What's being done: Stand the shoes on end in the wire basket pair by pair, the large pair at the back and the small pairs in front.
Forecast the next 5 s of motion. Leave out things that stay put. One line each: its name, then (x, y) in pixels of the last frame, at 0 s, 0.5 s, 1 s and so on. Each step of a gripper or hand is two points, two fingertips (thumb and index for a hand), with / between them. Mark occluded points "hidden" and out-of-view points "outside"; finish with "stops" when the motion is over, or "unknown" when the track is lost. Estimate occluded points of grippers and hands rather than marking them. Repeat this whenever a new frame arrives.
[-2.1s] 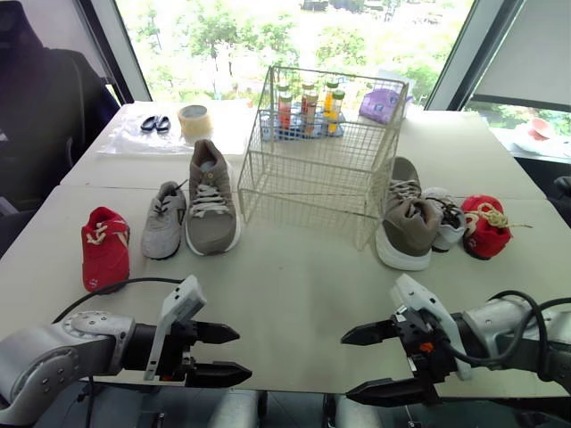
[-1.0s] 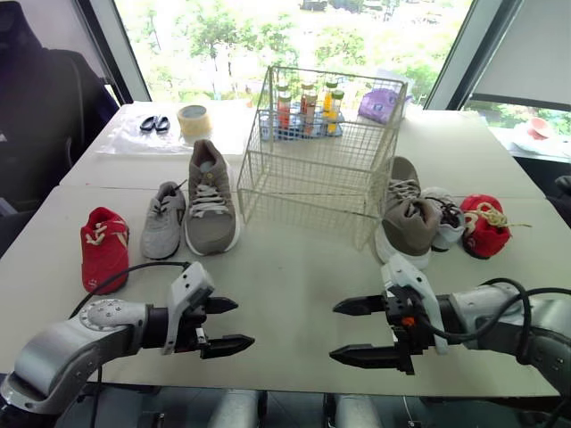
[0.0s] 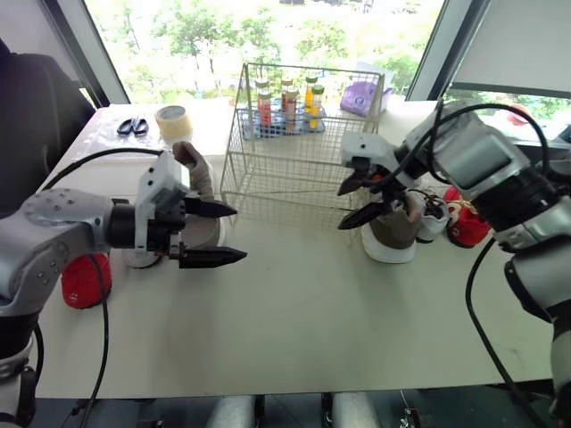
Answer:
white wire basket: (302, 152) (302, 150) (294, 162) (287, 168) (285, 173) (288, 176) (290, 179) (286, 179) (283, 178) stops
large grey sneaker: (390, 209) (389, 207) (391, 209) (393, 210) (393, 210) (395, 211) (395, 212) (392, 211) (390, 194) (418, 97) (400, 38)
large grey sneaker: (197, 202) (195, 202) (194, 202) (192, 201) (189, 202) (192, 202) (194, 204) (191, 205) (187, 205) stops
left gripper: (238, 212)/(248, 254) (231, 219)/(245, 259) (233, 220)/(244, 261) (235, 224)/(245, 264) (237, 205)/(246, 249) (254, 203)/(260, 245) (280, 204)/(286, 244) (287, 218)/(299, 255) (276, 206)/(288, 241) (250, 115)/(260, 133) (239, 25)/(241, 33)
right gripper: (337, 195)/(337, 228) (335, 210)/(335, 217) (337, 222)/(335, 231) (327, 233)/(326, 240) (324, 240)/(323, 253) (371, 200)/(355, 222) (432, 173)/(395, 180) (418, 218)/(385, 219) (421, 201)/(397, 204) (462, 92)/(442, 101) (464, 4)/(445, 20)

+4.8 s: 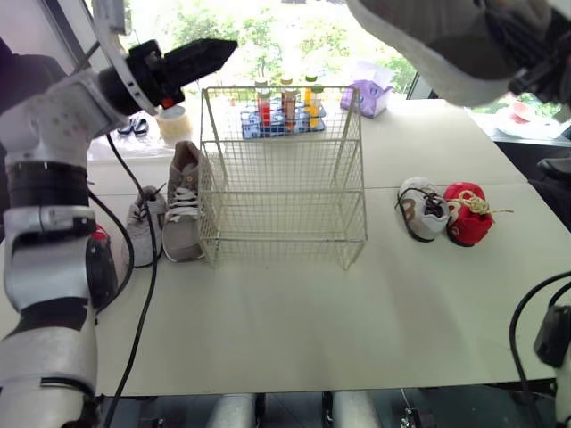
large grey sneaker: (446, 31) (332, 49) (324, 21) hidden (241, 0) (287, 14) (305, 20) (334, 8) (342, 50) (322, 97) (319, 108)
left gripper: (236, 41)/(238, 45) (245, 0)/(245, 13) (234, 0)/(238, 5) (171, 0)/(185, 0) (187, 0)/(198, 4) (244, 29)/(246, 42) (262, 57)/(264, 69) (291, 109)/(296, 118) (243, 169)/(262, 191) (237, 180)/(259, 204) (224, 161)/(250, 184)
right gripper: (500, 0)/(482, 9) (410, 11)/(389, 37) (441, 4)/(420, 14) (480, 19)/(468, 17) (389, 6)/(375, 5) (344, 0)/(332, 0) (346, 0)/(334, 0) (375, 8)/(361, 10) (356, 46)/(337, 60) (340, 71)/(325, 99) (368, 41)/(354, 77)

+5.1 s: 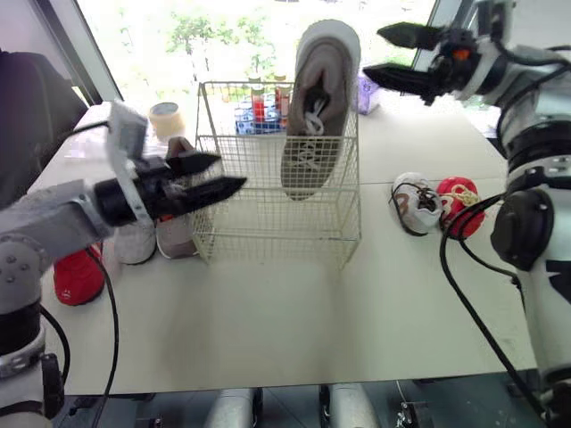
white wire basket: (277, 170) (281, 170) (288, 170) (297, 171) (302, 172) (297, 171) stops
large grey sneaker: (319, 109) (329, 110) (336, 110) (345, 112) (351, 113) (345, 111) stops
large grey sneaker: (180, 200) (185, 198) (190, 197) (198, 194) (197, 172) (182, 74) (230, 6) (171, 30) (150, 103) (174, 167) (177, 168)
small white shoe: (137, 225) (143, 223) (148, 221) (156, 218) (162, 215) (165, 189) (195, 101) (184, 156) (155, 210) (167, 209) (169, 209)
small white shoe: (417, 203) (422, 206) (427, 207) (433, 211) (437, 213) (432, 211) stops
left gripper: (221, 157)/(248, 179) (129, 112)/(163, 120) (174, 153)/(186, 166) (189, 166)/(194, 180) (194, 158)/(191, 172) (174, 63)/(164, 76) (211, 1)/(199, 2) (157, 12)/(143, 22) (133, 77)/(123, 92) (166, 149)/(165, 163) (158, 142)/(171, 154)
right gripper: (376, 32)/(361, 70) (440, 57)/(417, 108) (366, 211)/(376, 272) (369, 189)/(365, 245) (373, 175)/(357, 225) (388, 181)/(368, 223) (430, 147)/(402, 183) (430, 147)/(402, 182) (425, 155)/(399, 187) (418, 160)/(392, 191) (413, 169)/(388, 199)

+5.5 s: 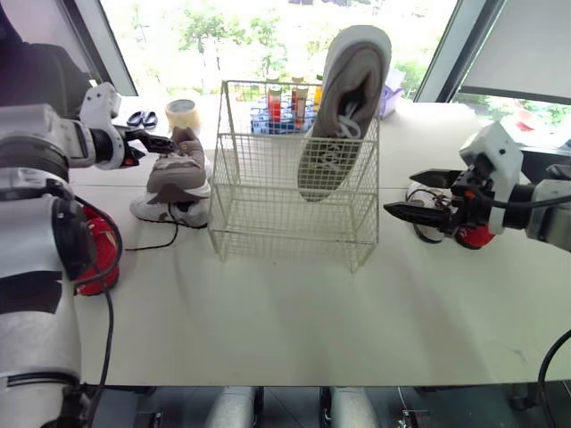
white wire basket: (296, 171) (297, 172) (295, 170) (306, 173) (305, 173) (306, 173) (307, 174) (308, 175) (309, 176) (317, 176) (319, 176)
large grey sneaker: (344, 111) (345, 113) (344, 110) (355, 114) (353, 114) (355, 115) (356, 116) (357, 119) (358, 119) (366, 121) (368, 121)
large grey sneaker: (179, 169) (183, 170) (143, 53) (207, 0) (282, 40) (282, 40) (285, 42) (288, 48) (283, 48) (280, 49) (296, 66)
small white shoe: (170, 210) (173, 210) (168, 208) (180, 207) (178, 206) (180, 207) (181, 207) (183, 208) (184, 209) (192, 207) (195, 207)
small white shoe: (433, 210) (434, 211) (431, 210) (441, 214) (439, 213) (440, 214) (441, 215) (442, 216) (442, 217) (450, 221) (451, 222)
left gripper: (150, 134)/(178, 146) (178, 160)/(173, 169) (127, 40)/(120, 58) (192, 0)/(174, 0) (284, 0)/(260, 0) (288, 0)/(264, 0) (294, 3)/(271, 1) (303, 9)/(279, 4) (299, 12)/(274, 8) (279, 18)/(259, 15) (291, 58)/(274, 50)
right gripper: (409, 177)/(383, 206) (419, 174)/(391, 203) (428, 160)/(399, 191) (449, 92)/(424, 122) (470, 120)/(449, 148) (482, 120)/(456, 150) (477, 119)/(451, 148) (462, 121)/(436, 148) (460, 123)/(433, 151) (460, 123)/(433, 151) (451, 126)/(424, 149)
human hand: outside outside outside (555, 189)/(551, 197) outside outside outside (558, 202)/(558, 210) (560, 204)/(561, 211) outside outside

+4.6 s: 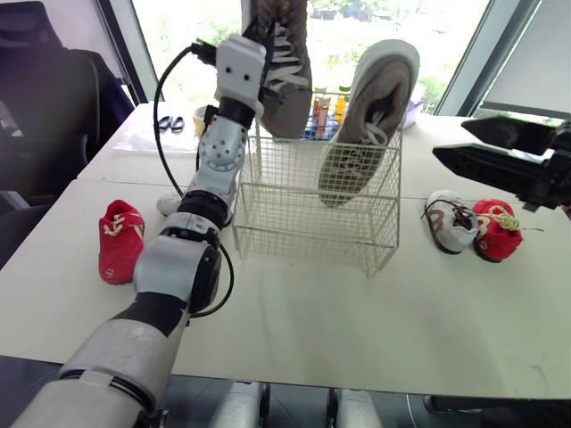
white wire basket: (319, 177) (318, 176) (312, 175) (307, 176) (309, 176) (305, 177) (298, 177) (293, 176) stops
large grey sneaker: (368, 121) (367, 121) (361, 119) (359, 120) (362, 120) (356, 120) (349, 119) (343, 118) stops
large grey sneaker: (279, 49) (299, 69) (304, 92) (300, 113) (303, 113) (298, 114) (290, 114) (284, 114) (282, 111) stops
small white shoe: (194, 207) (194, 208) (188, 210) (184, 210) (188, 210) (184, 211) (179, 213) (175, 215) stops
small white shoe: (451, 222) (450, 221) (444, 218) (441, 217) (444, 218) (441, 215) (437, 210) (434, 204) (434, 192) hidden (332, 75)
left gripper: (275, 20)/(255, 16) (295, 68)/(277, 59) (292, 120)/(274, 105) (271, 181)/(251, 162) (268, 255)/(246, 229) (275, 287)/(254, 255) (285, 307)/(265, 270) (288, 319)/(269, 278) (257, 260)/(240, 230) (216, 91)/(207, 84) (220, 77)/(213, 58)
right gripper: (460, 123)/(433, 151) (449, 126)/(422, 150) (436, 133)/(411, 155) (435, 158)/(411, 177) (462, 205)/(434, 219) (461, 213)/(431, 224) (454, 212)/(423, 220) (448, 209)/(418, 214) (448, 201)/(421, 202) outside (362, 73)/(333, 125)
human hand: outside outside outside outside (553, 186)/(546, 193) (547, 183)/(540, 190) (540, 178)/(533, 186) (534, 174)/(528, 182) (536, 171)/(530, 179) (537, 169)/(531, 177) (540, 170)/(534, 177)

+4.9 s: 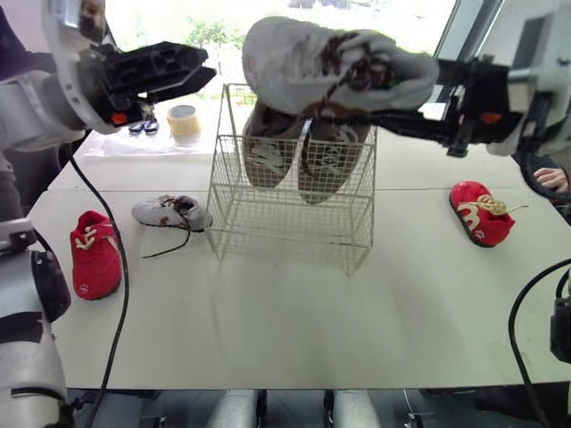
small white shoe: (337, 70) (310, 95) (302, 103) (271, 31) (271, 22) (282, 34) (291, 43) (302, 45) (360, 123) (338, 168) (328, 181)
left gripper: (217, 72)/(208, 53) (231, 95)/(235, 77) (237, 103)/(244, 85) (222, 39)/(219, 19) (228, 37)/(223, 18) (239, 56)/(235, 38) (249, 71)/(247, 53) (267, 121)/(265, 113) (266, 215)/(251, 193) (259, 224)/(245, 204) (254, 220)/(241, 202)
right gripper: (366, 70)/(337, 120) (347, 86)/(318, 143) (336, 91)/(302, 149) (399, 51)/(380, 88) (395, 28)/(382, 55) (370, 13)/(360, 32) (346, 0)/(339, 16) (361, 0)/(352, 13) (379, 80)/(368, 103) (363, 128)/(358, 153) (379, 119)/(369, 157)

